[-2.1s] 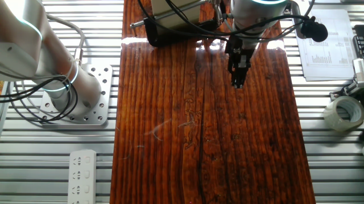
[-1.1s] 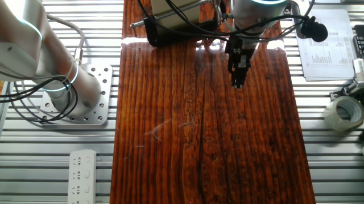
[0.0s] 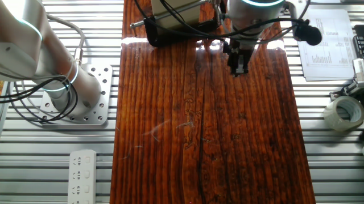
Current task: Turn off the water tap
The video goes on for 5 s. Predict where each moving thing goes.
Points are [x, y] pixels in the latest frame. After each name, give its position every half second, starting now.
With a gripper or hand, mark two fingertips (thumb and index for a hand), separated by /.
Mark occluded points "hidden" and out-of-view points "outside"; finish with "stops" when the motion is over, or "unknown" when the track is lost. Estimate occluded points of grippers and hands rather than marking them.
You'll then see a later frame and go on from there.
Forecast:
gripper: [234, 65]/[234, 75] [237, 66]/[237, 66] [244, 48]/[244, 48] [250, 27]/[250, 27] [247, 17]/[247, 17] [249, 8]/[249, 8] [249, 7]/[249, 7] [248, 8]/[248, 8] [247, 5]/[247, 5] outside outside

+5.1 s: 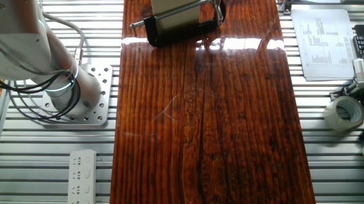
human hand with wristwatch: outside outside outside outside [309, 26]/[298, 27] [254, 14]/[242, 14] [239, 13]/[225, 12] stops

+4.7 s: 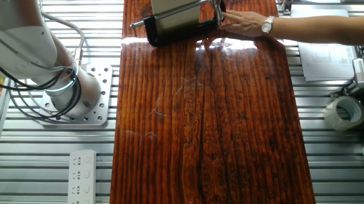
human hand with wristwatch: [238, 13]/[224, 11] [238, 13]/[224, 11] [238, 13]/[224, 11] [238, 13]/[224, 11] [238, 13]/[224, 11] [238, 13]/[224, 11] [238, 13]/[224, 11] [238, 13]/[224, 11] [238, 12]/[225, 11] [275, 2]/[262, 2] outside
gripper: outside outside outside [233, 6]/[233, 6] [231, 9]/[231, 9] [230, 10]/[230, 10] [227, 8]/[227, 8] [228, 8]/[228, 8] outside outside [224, 3]/[224, 3]

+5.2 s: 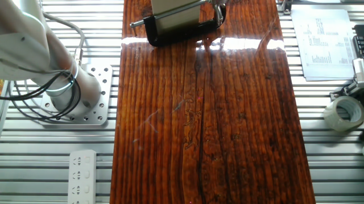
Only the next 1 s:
gripper: [219, 5]/[219, 5] [214, 16]/[214, 16] [218, 20]/[218, 20]

